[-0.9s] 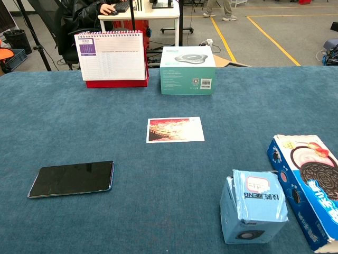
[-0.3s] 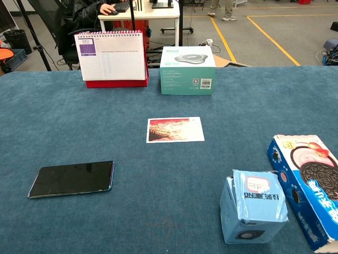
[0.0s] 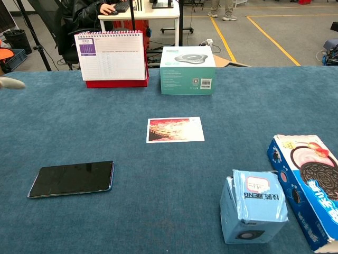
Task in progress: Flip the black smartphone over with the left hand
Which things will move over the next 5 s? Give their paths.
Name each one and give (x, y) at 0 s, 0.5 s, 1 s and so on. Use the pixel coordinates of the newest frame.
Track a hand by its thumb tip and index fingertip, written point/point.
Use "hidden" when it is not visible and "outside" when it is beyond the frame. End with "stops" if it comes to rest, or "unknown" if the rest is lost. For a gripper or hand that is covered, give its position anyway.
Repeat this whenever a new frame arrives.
smartphone with black screen and light blue back: (72, 179) (72, 179) (72, 179) (72, 179) (67, 182) (88, 156) (100, 136) (96, 140) (85, 151) (66, 156) (56, 166)
left robot hand: (0, 140)/(24, 86) (71, 194)/(103, 139) (83, 197)/(109, 148) (90, 201)/(112, 158) (84, 198)/(105, 160) (102, 164)/(115, 123) (97, 121)/(111, 92) (86, 114)/(104, 91) (81, 125)/(99, 104) (58, 120)/(76, 94) (20, 102)/(37, 67)

